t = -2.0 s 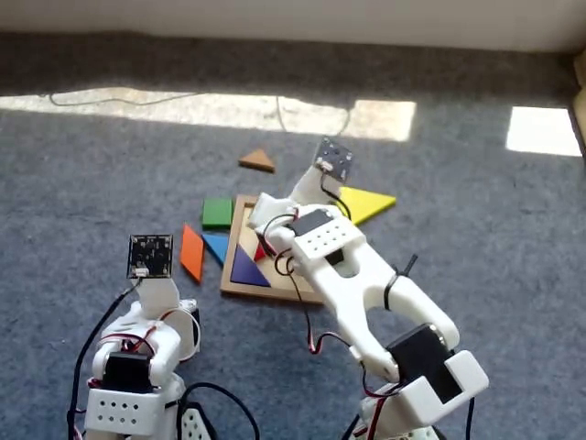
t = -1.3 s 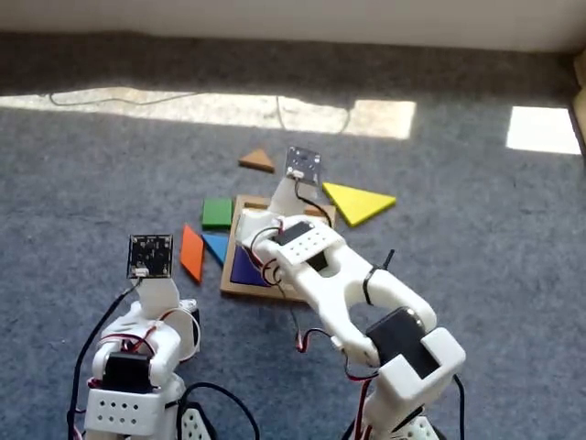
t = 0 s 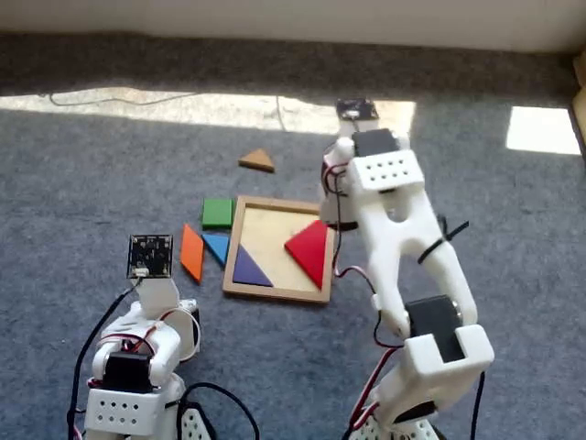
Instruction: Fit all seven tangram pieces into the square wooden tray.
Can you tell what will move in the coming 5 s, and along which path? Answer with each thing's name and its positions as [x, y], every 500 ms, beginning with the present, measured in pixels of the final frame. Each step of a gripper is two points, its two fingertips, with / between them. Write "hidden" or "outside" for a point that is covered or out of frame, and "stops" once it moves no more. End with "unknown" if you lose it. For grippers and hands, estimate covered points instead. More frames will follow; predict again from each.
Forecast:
large yellow triangle: hidden [357, 203] [357, 203] [375, 207] [391, 220] [401, 232] [403, 238] [403, 239] [403, 238] hidden hidden
right gripper: [334, 221]/[361, 219] [349, 213]/[380, 198] [346, 214]/[371, 191] [356, 213]/[379, 190] [365, 212]/[389, 191] [373, 233]/[398, 208] [381, 254]/[407, 225] [385, 260]/[409, 229] [386, 260]/[407, 230] [343, 251]/[361, 221] [300, 242]/[314, 212]

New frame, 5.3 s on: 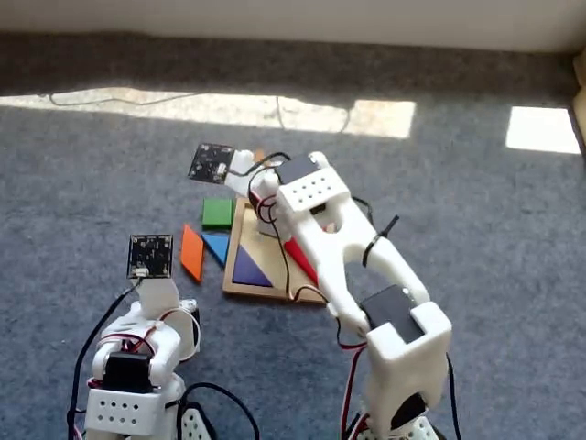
large yellow triangle: hidden hidden [282, 211] [283, 210] [284, 210] [284, 210] [288, 209] [293, 212] [294, 214] stops
right gripper: [275, 236]/[286, 207] [271, 239]/[282, 207] [269, 226]/[286, 199] [269, 226]/[292, 199] [270, 238]/[294, 202] [274, 235]/[300, 202] [279, 232]/[305, 204] [283, 238]/[309, 209] [283, 225]/[307, 206] [278, 199]/[293, 192] [276, 193]/[285, 190]

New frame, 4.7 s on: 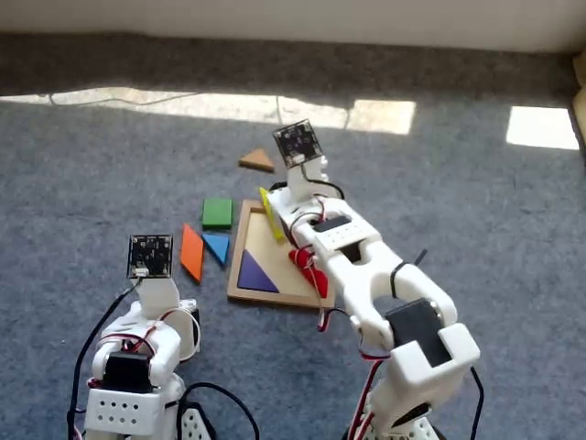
square wooden tray: [285, 255] [285, 255] [285, 255] [285, 255] [286, 254] [290, 251] [295, 247] stops
purple triangle: [254, 276] [254, 276] [254, 276] [254, 276] [254, 275] [258, 270] [261, 265] stops
right gripper: [276, 190]/[286, 186] [276, 196]/[285, 192] [276, 200]/[285, 197] [275, 206]/[283, 203] [276, 238]/[284, 234] [311, 227]/[319, 224] [346, 215]/[353, 214] [387, 218]/[394, 216] [391, 266]/[398, 264] [391, 300]/[399, 300] [392, 308]/[399, 309]

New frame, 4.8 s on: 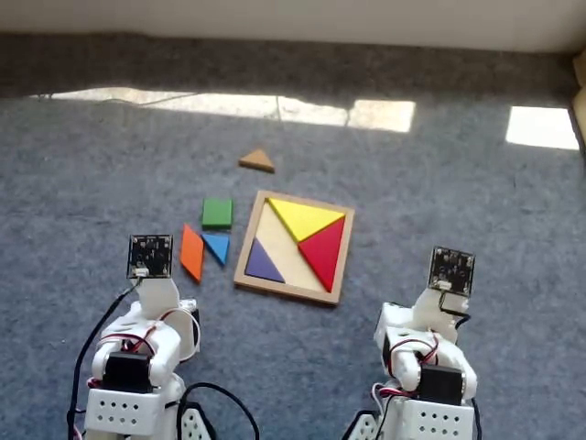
left gripper: [170, 316]/[178, 316] [170, 316]/[178, 316] [170, 315]/[178, 315] [149, 311]/[157, 311] [133, 304]/[141, 305] [148, 276]/[166, 280] [177, 236]/[214, 244] [189, 217]/[227, 223] [196, 210]/[233, 217] [204, 208]/[240, 215] [212, 204]/[247, 213]

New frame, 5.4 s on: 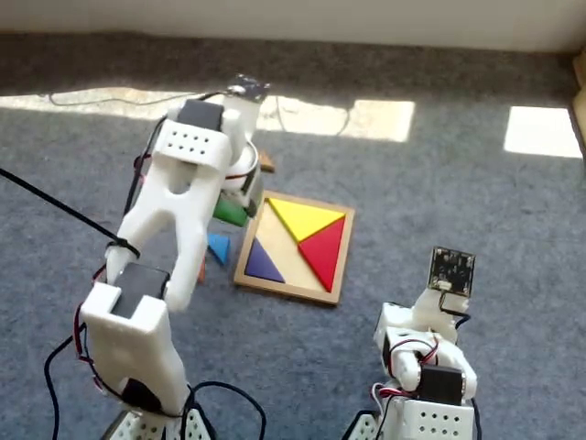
green square: [233, 208] [282, 261] [285, 259] [291, 263] stops
small brown triangle: [257, 161] [257, 161] [257, 161] [257, 161] hidden [257, 161] [257, 161] [257, 161] [238, 176] [219, 191] [201, 206]
left gripper: [218, 201]/[252, 212] [271, 251]/[297, 271] [273, 250]/[299, 270] [274, 248]/[308, 271] [266, 239]/[295, 258] [266, 241]/[288, 256] [212, 184]/[233, 189] [227, 163]/[264, 161] [215, 166]/[245, 168] [203, 168]/[227, 175] [191, 170]/[209, 182]

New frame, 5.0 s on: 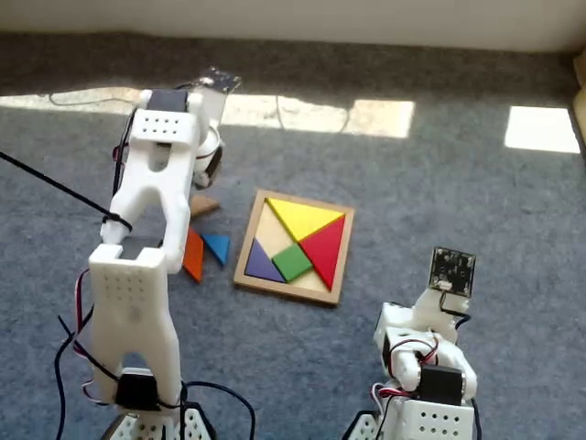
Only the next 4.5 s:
small brown triangle: [201, 206] [201, 206] [201, 206] [201, 207] [201, 207] hidden [237, 226] hidden hidden hidden
left gripper: [191, 170]/[209, 182] [183, 179]/[205, 201] [186, 190]/[206, 218] [193, 194]/[209, 218] [197, 199]/[209, 218] [211, 210]/[222, 229] [256, 240]/[265, 258] [296, 273]/[301, 290] [304, 277]/[309, 293] [301, 272]/[309, 291]

